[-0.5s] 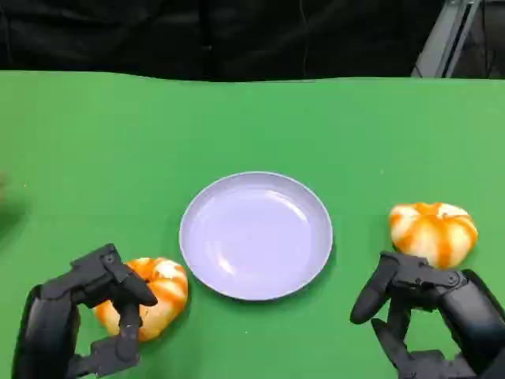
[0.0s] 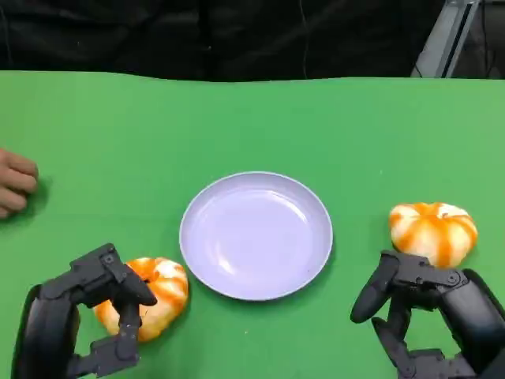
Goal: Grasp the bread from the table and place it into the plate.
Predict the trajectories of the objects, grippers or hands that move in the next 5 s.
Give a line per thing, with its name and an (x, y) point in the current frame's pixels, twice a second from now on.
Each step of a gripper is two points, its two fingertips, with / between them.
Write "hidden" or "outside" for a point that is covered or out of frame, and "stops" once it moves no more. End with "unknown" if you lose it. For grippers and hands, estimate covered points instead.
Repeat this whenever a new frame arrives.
orange striped bread bun: (142, 298) (142, 298) (142, 298) (142, 298) (141, 288) (152, 265) (183, 236) (215, 208) (248, 217) (258, 225) (252, 226)
left gripper: (129, 304)/(154, 302) (137, 320)/(156, 285) (145, 336)/(158, 268) (155, 336)/(163, 253) (151, 323)/(157, 263) (167, 295)/(166, 245) (195, 270)/(197, 219) (222, 245)/(228, 193) (240, 258)/(264, 193) (231, 265)/(271, 187) (207, 261)/(258, 174)
right gripper: (374, 319)/(354, 317) (380, 310)/(358, 309) (386, 301)/(362, 300) (392, 293)/(365, 294) (393, 296)/(369, 296) (393, 301)/(371, 302) (390, 303)/(369, 303) (387, 305)/(366, 305) (385, 308)/(364, 309) (383, 310)/(363, 311) (382, 312)/(361, 312)

